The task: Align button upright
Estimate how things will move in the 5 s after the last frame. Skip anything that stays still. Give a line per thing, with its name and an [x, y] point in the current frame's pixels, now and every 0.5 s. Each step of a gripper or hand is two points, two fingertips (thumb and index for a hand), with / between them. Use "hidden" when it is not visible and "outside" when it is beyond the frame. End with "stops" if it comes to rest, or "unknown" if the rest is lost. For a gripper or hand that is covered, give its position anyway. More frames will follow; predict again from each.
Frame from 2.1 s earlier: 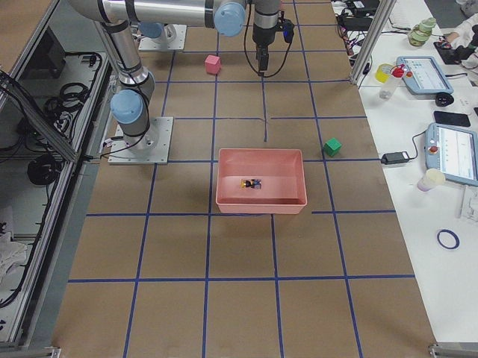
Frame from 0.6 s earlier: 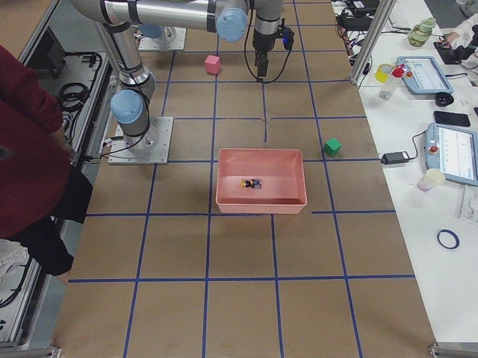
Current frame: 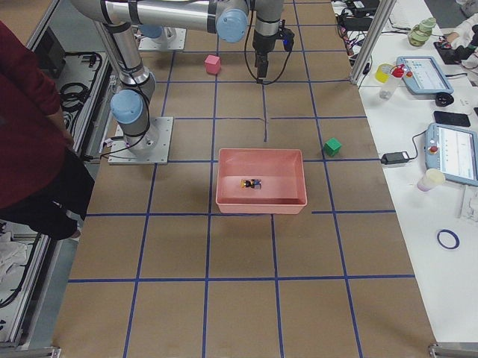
yellow-capped push button: [251, 183] [251, 183] [251, 183] [251, 183] [251, 183] [251, 183] [251, 184] [252, 184] [253, 183] [254, 180] [262, 160]
hand on the left: [71, 139]/[72, 147] [65, 138]/[67, 146] [60, 138]/[61, 146] [57, 138]/[58, 145] outside outside outside outside outside outside outside
robot's right gripper: [258, 69]/[259, 83] [256, 90]/[257, 105] [254, 135]/[255, 154] [256, 161]/[255, 180] [257, 164]/[255, 183] [256, 169]/[254, 188] [255, 171]/[253, 190] [253, 173]/[250, 191] [251, 175]/[249, 191] [252, 179]/[251, 186] [261, 164]/[260, 171]

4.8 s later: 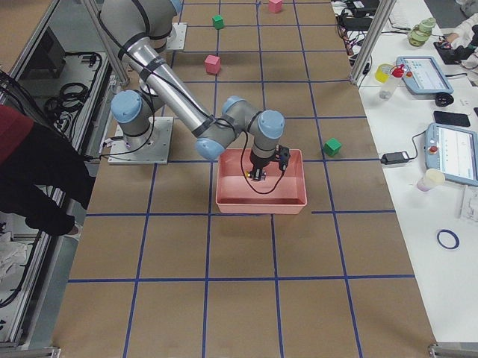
yellow-capped push button: [255, 175] [269, 143] [279, 116] [281, 100] [283, 84] [283, 72] [281, 74] stops
robot's left gripper: outside outside outside outside outside outside outside outside outside outside [267, 2]/[268, 11]
robot's right gripper: [255, 174]/[254, 180] [268, 151]/[268, 157] [278, 109]/[278, 115] [286, 80]/[286, 84] [283, 73]/[284, 78] [281, 72]/[282, 77] [277, 72]/[278, 77] [274, 67]/[276, 78] [277, 57]/[280, 70] [272, 58]/[273, 71] [268, 58]/[267, 71]

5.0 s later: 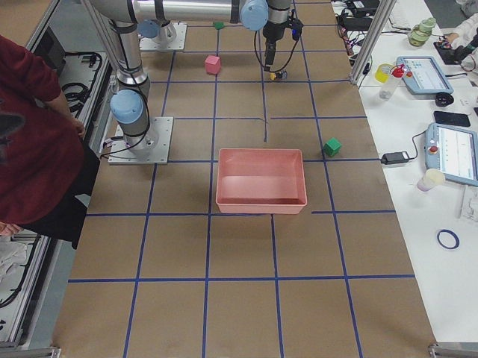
yellow-capped push button: [279, 75] [279, 75] [279, 75] [279, 75] [279, 75] [279, 75] [278, 73] [277, 68] [275, 62] [273, 61] [269, 63]
robot's left gripper: [267, 4]/[269, 13] [265, 29]/[268, 38] [269, 48]/[272, 58] [270, 64]/[272, 74] [271, 68]/[274, 79] [274, 71]/[276, 81] [275, 73]/[276, 80] [279, 67]/[280, 72] [277, 56]/[280, 60] [266, 63]/[272, 64] [264, 62]/[272, 62]

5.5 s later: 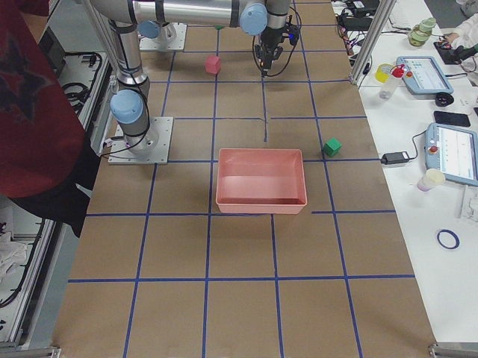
yellow-capped push button: [265, 64] [263, 68] [262, 72] [263, 74] stops
robot's left gripper: [262, 67]/[269, 67] [260, 69]/[267, 70] [260, 68]/[268, 69] [262, 60]/[275, 61] [266, 38]/[279, 39] [259, 6]/[265, 12] outside outside stops

